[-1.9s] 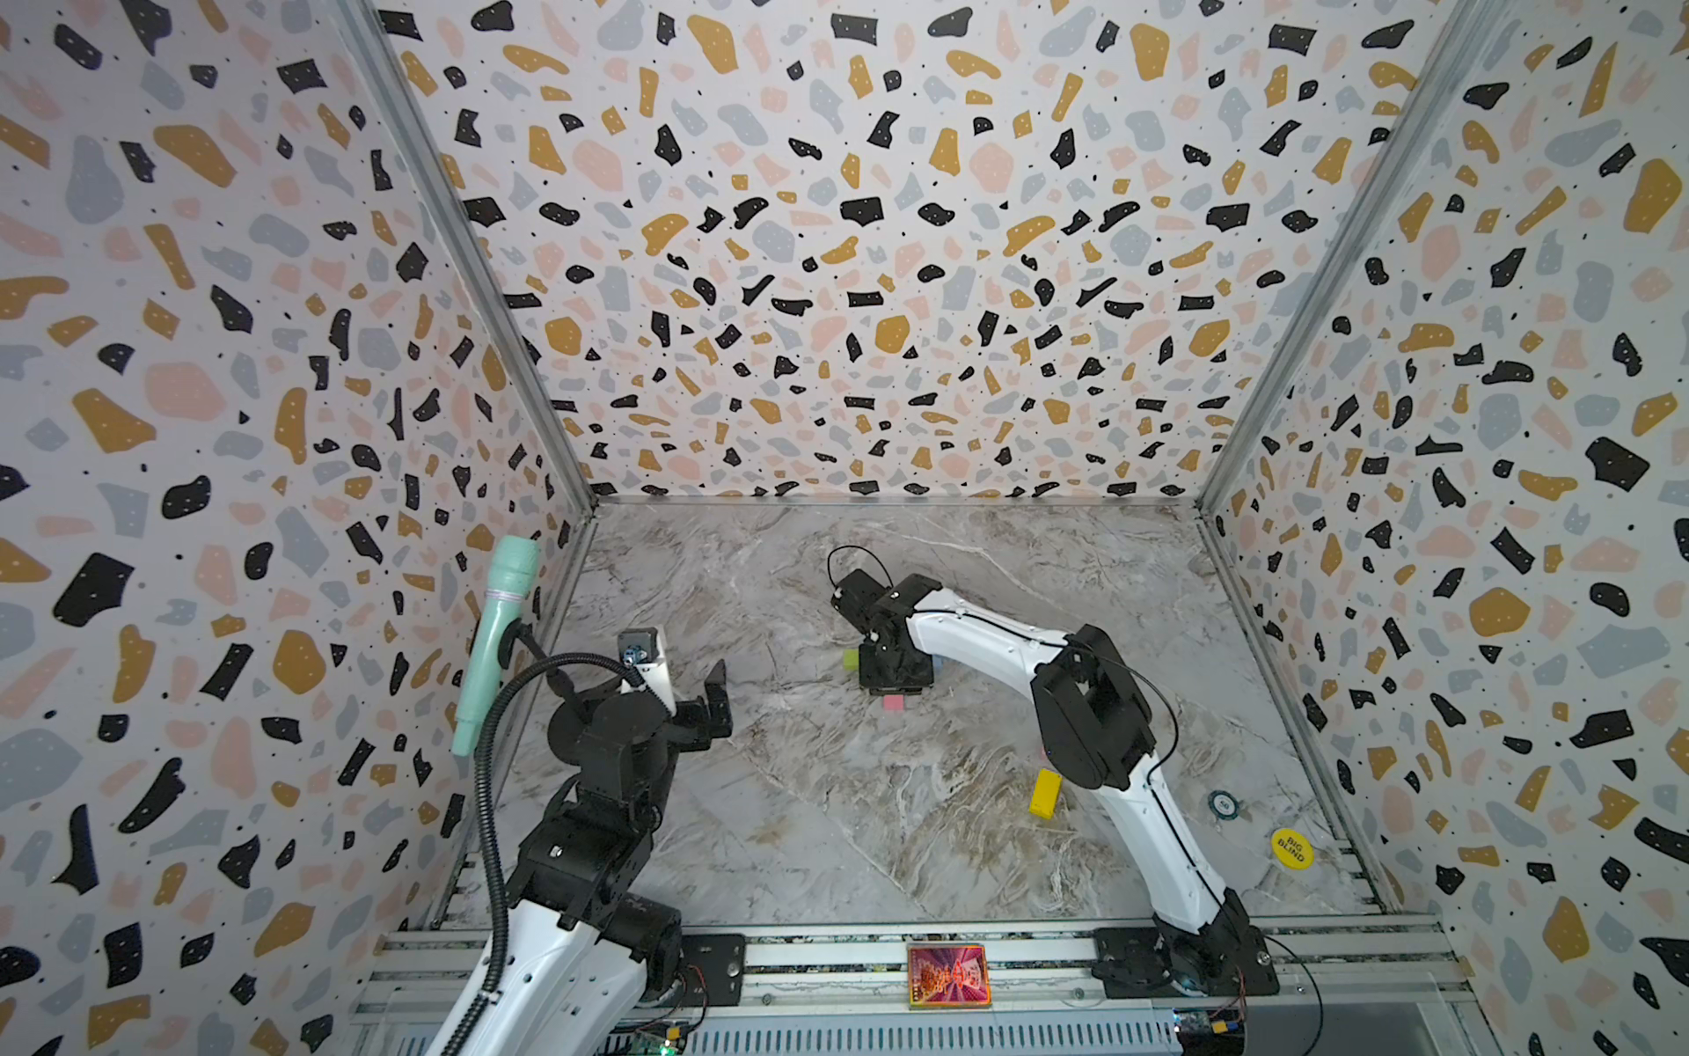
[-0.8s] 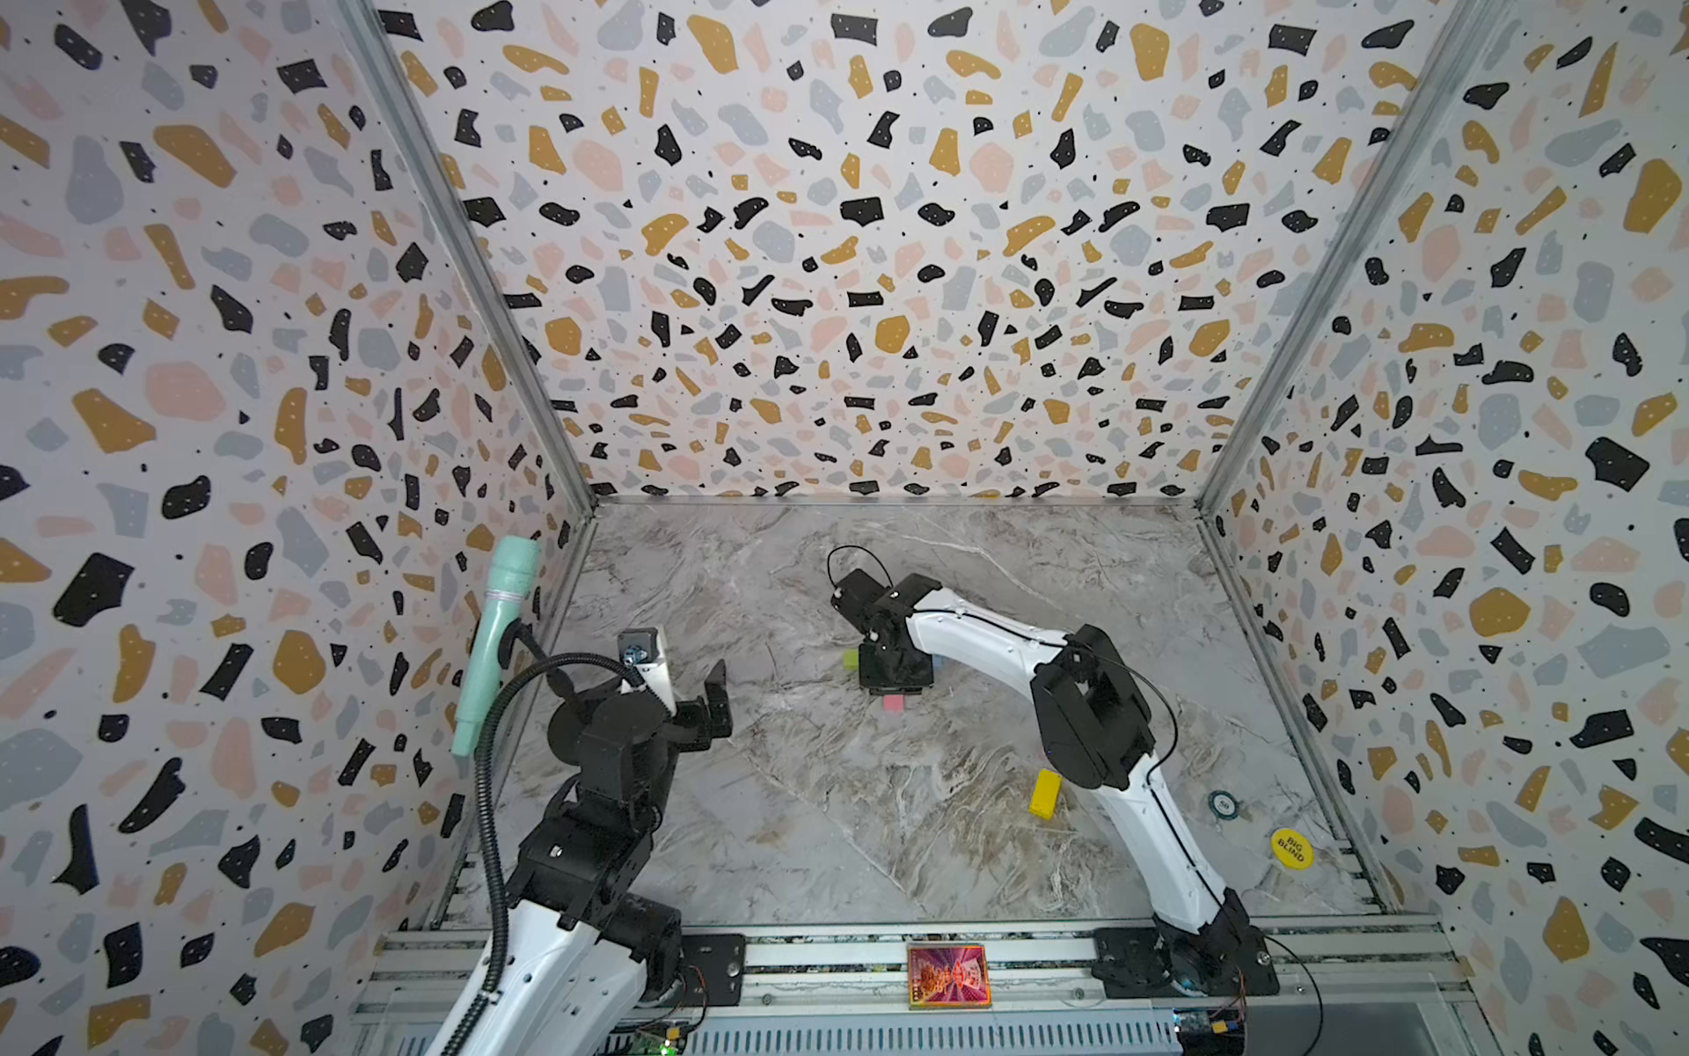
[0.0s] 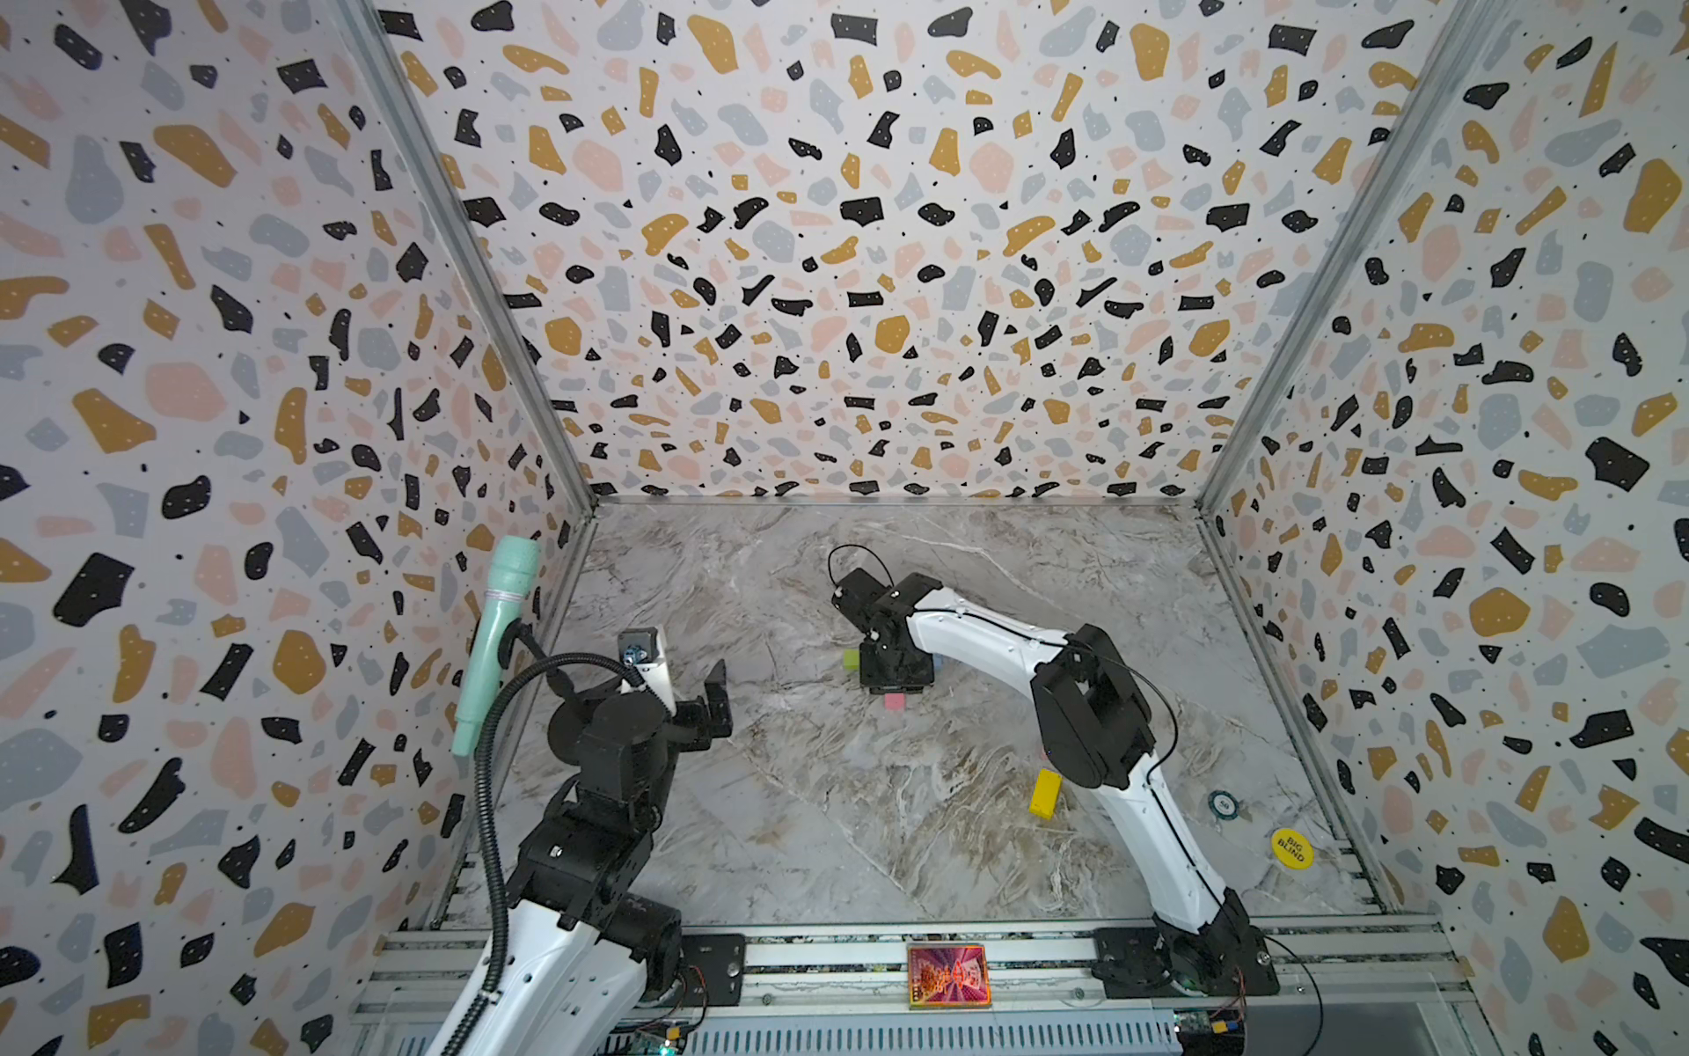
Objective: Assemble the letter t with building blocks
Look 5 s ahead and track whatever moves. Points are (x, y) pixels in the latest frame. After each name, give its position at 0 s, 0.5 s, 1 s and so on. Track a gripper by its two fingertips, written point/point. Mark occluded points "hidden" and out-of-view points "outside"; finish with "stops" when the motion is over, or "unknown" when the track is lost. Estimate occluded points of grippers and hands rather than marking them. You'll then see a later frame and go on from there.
right gripper: (879, 689)/(911, 689) (879, 689)/(911, 689) (879, 689)/(911, 689) (879, 689)/(911, 689) (876, 690)/(912, 690) (866, 694)/(921, 691) (877, 692)/(934, 683) (1001, 737)/(1038, 712) (1065, 744)/(1076, 713) (1061, 763)/(1074, 735) (1061, 763)/(1072, 740)

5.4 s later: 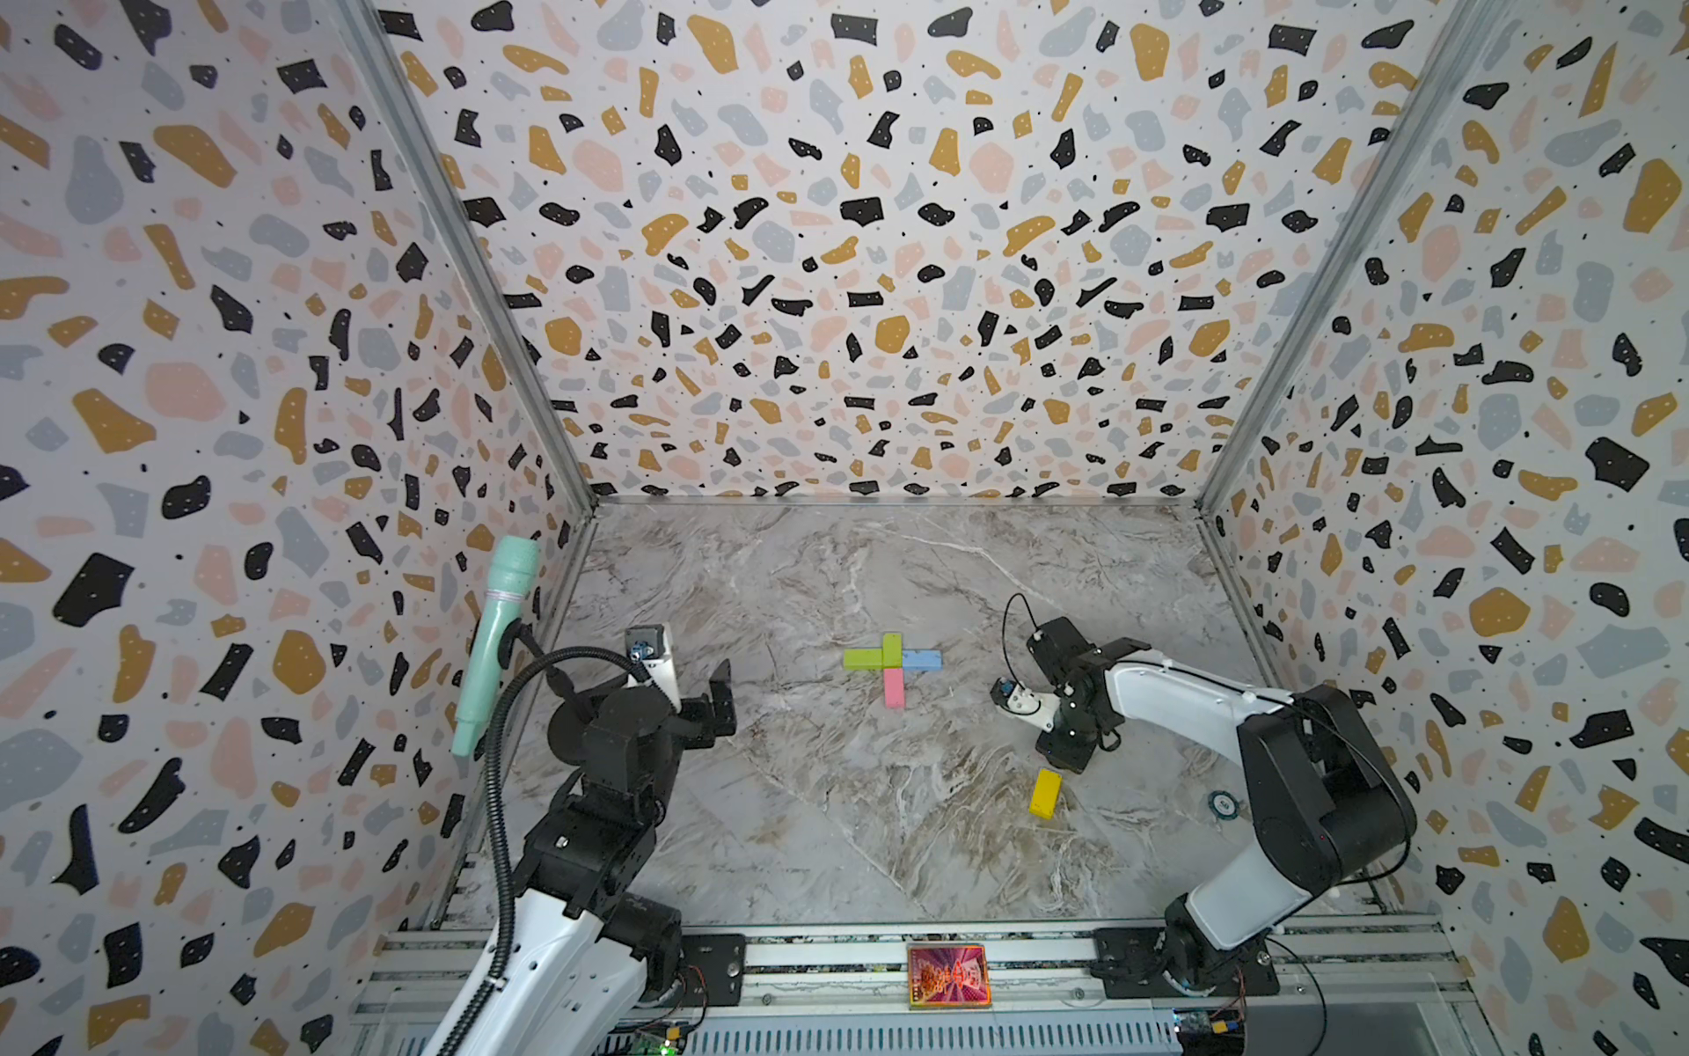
pink block: hidden hidden (1010, 686) (940, 735) (907, 740) (896, 737) stops
right gripper: (1061, 766)/(1072, 742) (1044, 726)/(1055, 704) (996, 692)/(1021, 680) (925, 736)/(955, 729) (891, 738)/(923, 737) (880, 734)/(912, 734) stops

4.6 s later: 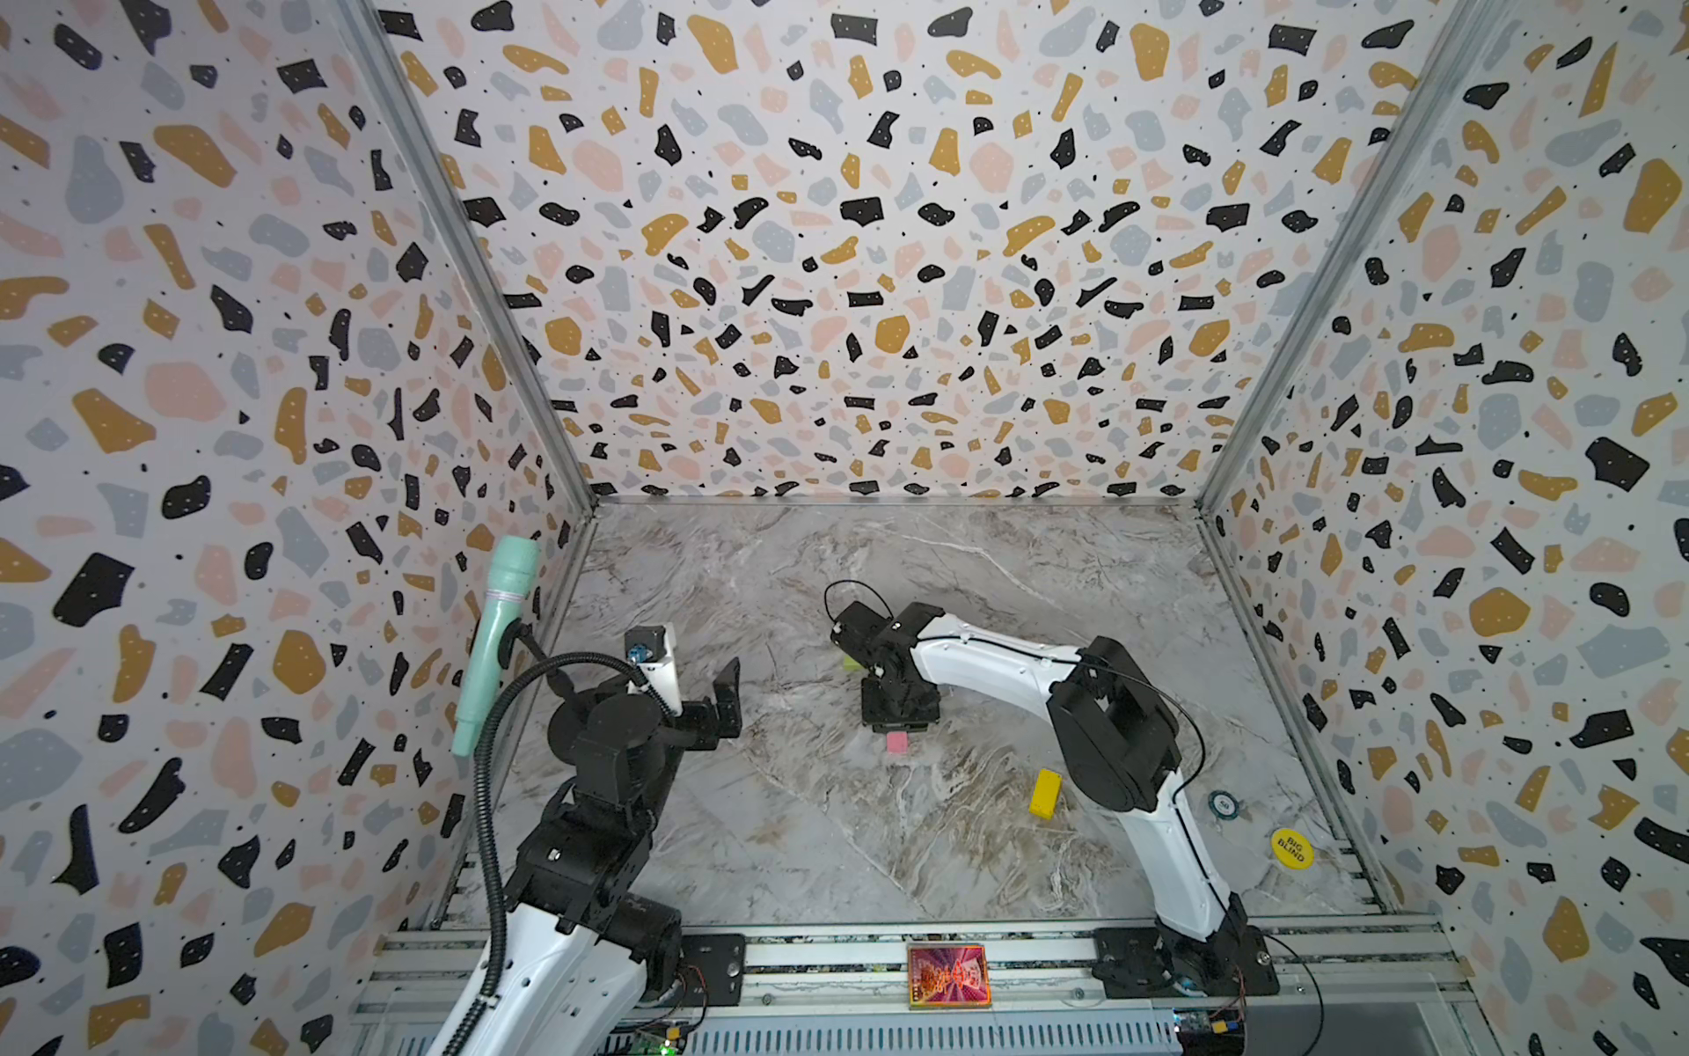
right gripper: (881, 726)/(913, 726) (879, 723)/(911, 723) (879, 721)/(911, 721) (878, 721)/(911, 721) (868, 719)/(921, 719) (861, 701)/(917, 699) (910, 713)/(966, 712) (1015, 777)/(1071, 785) (1024, 789)/(1073, 801) stops

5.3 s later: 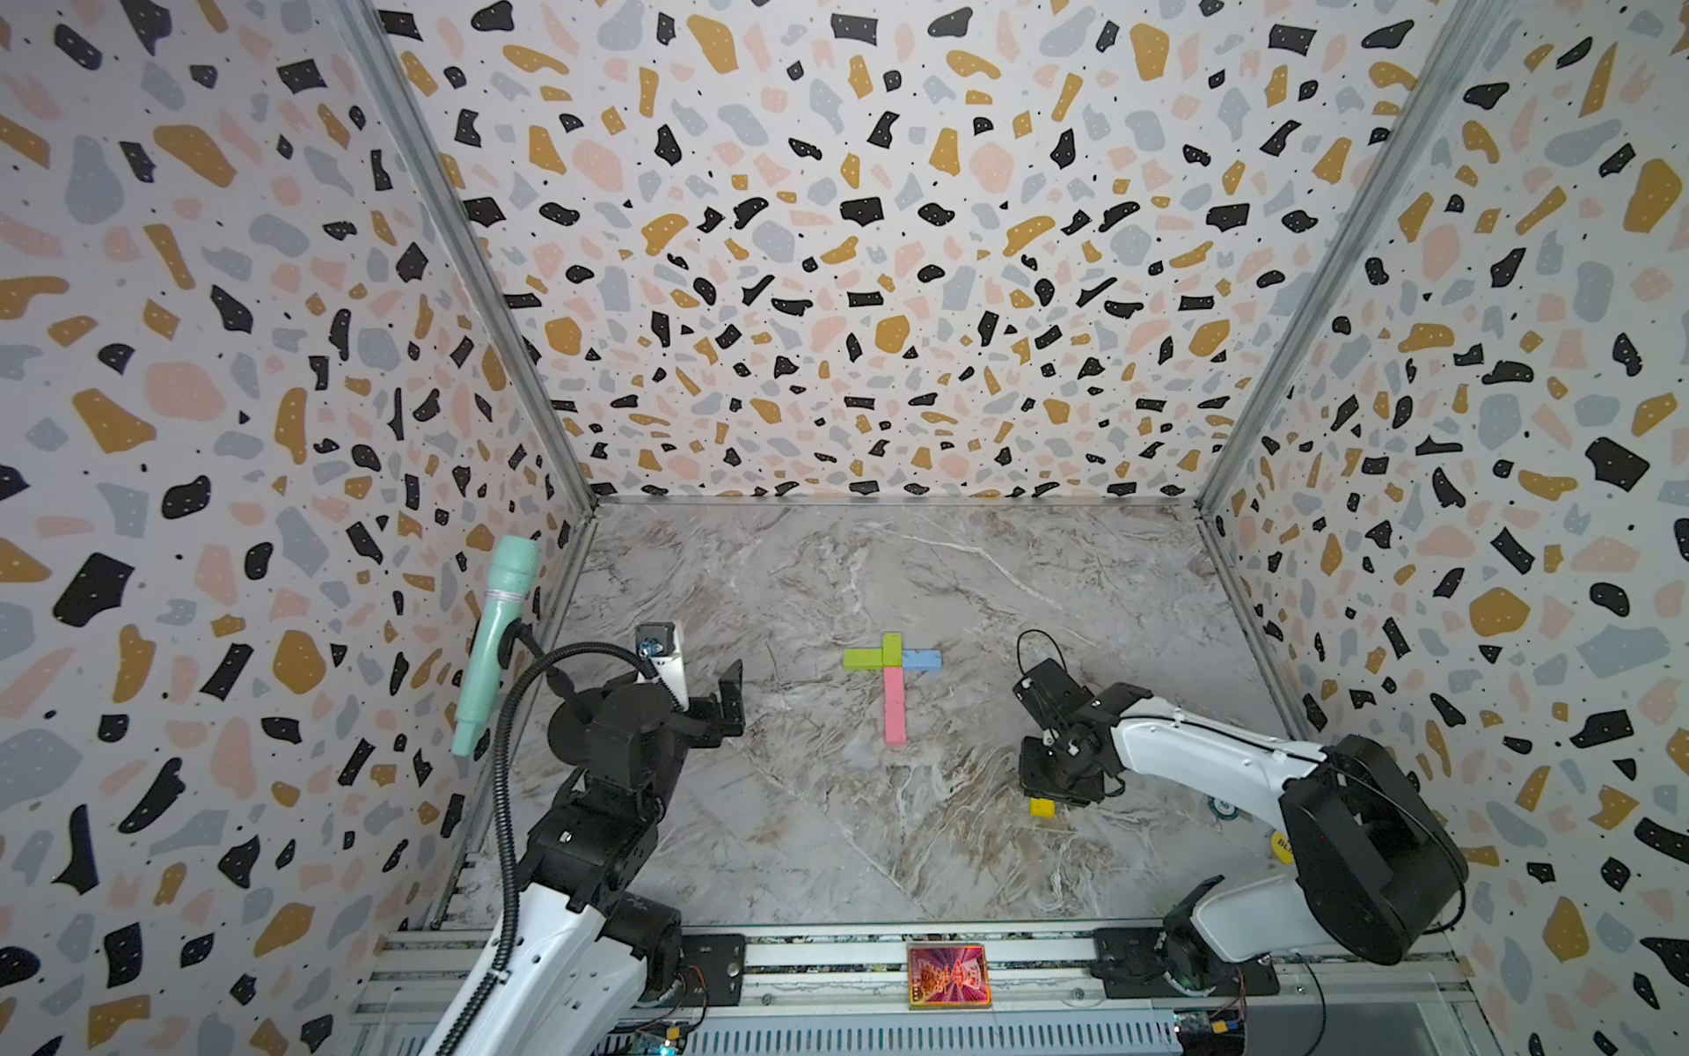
yellow block: (1045, 792) (1024, 771) (1008, 755) hidden (955, 726) (940, 724) (929, 730) stops
right gripper: (1029, 789)/(1061, 797) (1011, 773)/(1041, 770) (989, 755)/(1015, 742) (970, 743)/(983, 721) (959, 742)/(963, 716) (943, 737)/(946, 711) (934, 745)/(936, 716) stops

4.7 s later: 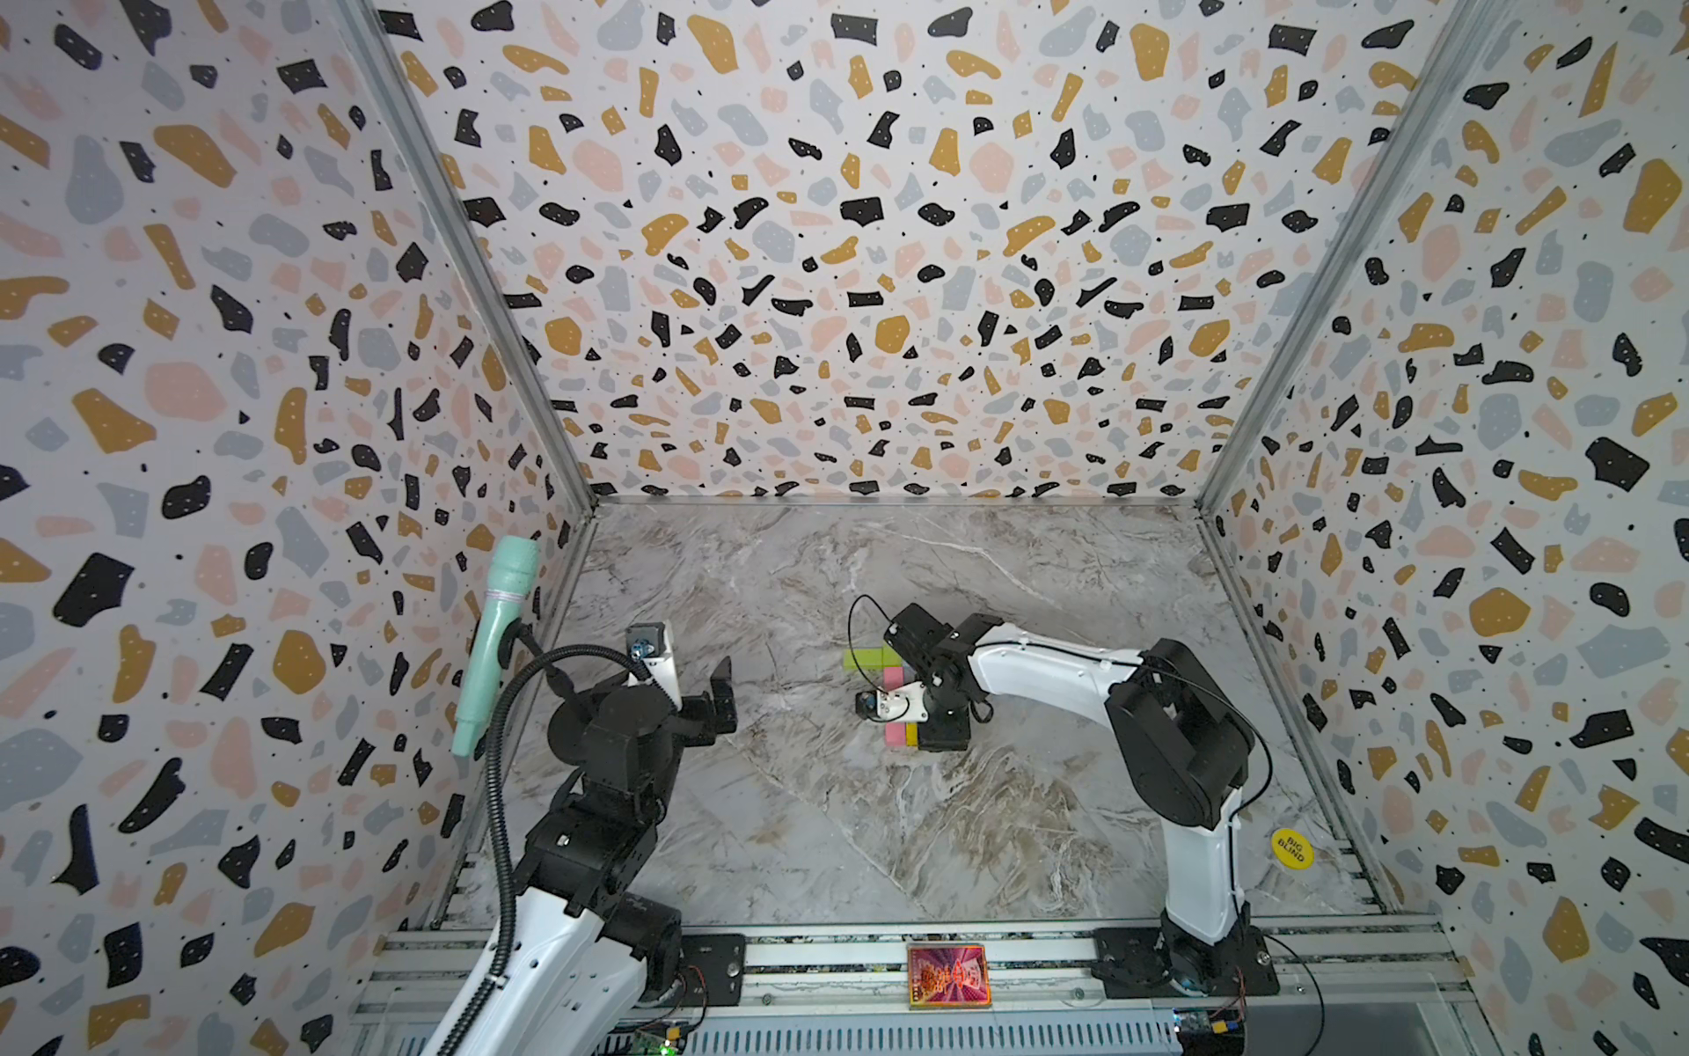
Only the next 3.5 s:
left gripper: (668, 663)/(726, 657) (668, 663)/(726, 657) (668, 663)/(726, 657) (660, 657)/(718, 649) (615, 663)/(702, 636) (652, 673)/(710, 660) (636, 673)/(686, 652) (636, 673)/(686, 652)
right gripper: (932, 750)/(934, 713) (937, 747)/(940, 705) (971, 713)/(984, 673) (1045, 694)/(1019, 657) (1098, 686)/(1090, 634) (1087, 705)/(1085, 655) stops

